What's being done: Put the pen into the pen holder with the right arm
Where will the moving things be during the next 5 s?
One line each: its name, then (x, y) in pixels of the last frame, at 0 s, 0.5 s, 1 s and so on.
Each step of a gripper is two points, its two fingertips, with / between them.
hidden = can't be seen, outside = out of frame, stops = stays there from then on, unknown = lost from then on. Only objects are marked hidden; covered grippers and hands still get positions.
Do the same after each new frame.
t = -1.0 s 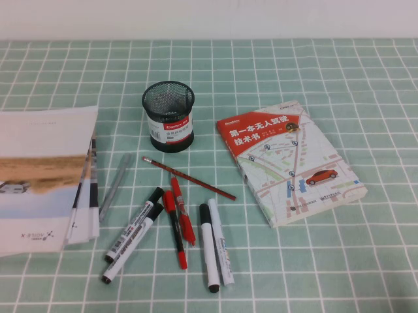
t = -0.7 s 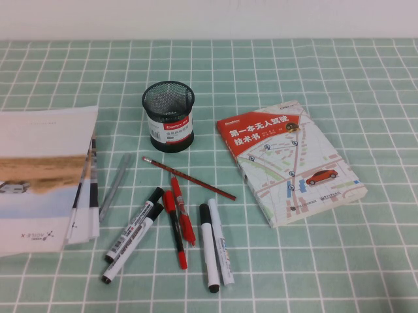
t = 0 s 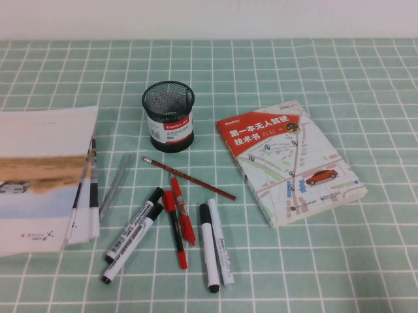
white paint marker: (221, 242) (221, 242) (221, 242) (221, 242) (221, 242) (222, 242) (226, 243) (207, 194) (173, 111) (149, 73) (155, 77)
white marker with black cap: (209, 248) (209, 248) (209, 248) (209, 248) (209, 248) (208, 248) (203, 248) stops
robot's right gripper: outside outside outside (307, 223)/(307, 223) (230, 229)/(239, 227) (219, 237)/(234, 233) (219, 241)/(230, 238) (224, 207)/(232, 205) (164, 94)/(172, 90) (141, 67)/(149, 63) (153, 73)/(160, 70)

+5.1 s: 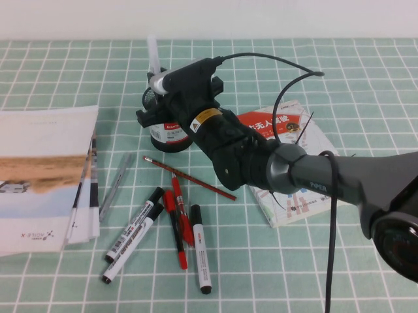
white paint marker: (157, 78) (157, 90) hidden (180, 107) stops
robot's right gripper: (153, 78)/(160, 75) (151, 92)/(164, 86) (141, 87)/(152, 81) (215, 104)/(216, 104) (333, 233)/(333, 233) (402, 250)/(402, 250) outside outside stops

